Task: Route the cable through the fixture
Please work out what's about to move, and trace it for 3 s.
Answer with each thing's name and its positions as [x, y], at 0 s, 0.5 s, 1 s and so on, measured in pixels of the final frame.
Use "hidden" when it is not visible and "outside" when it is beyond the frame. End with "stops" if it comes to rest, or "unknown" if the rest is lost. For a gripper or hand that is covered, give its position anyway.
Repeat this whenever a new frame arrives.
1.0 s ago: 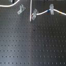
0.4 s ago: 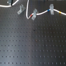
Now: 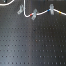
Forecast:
white cable with colored bands: [31, 15] [31, 14] [31, 14] [31, 14] [31, 14] [31, 13] [31, 14]

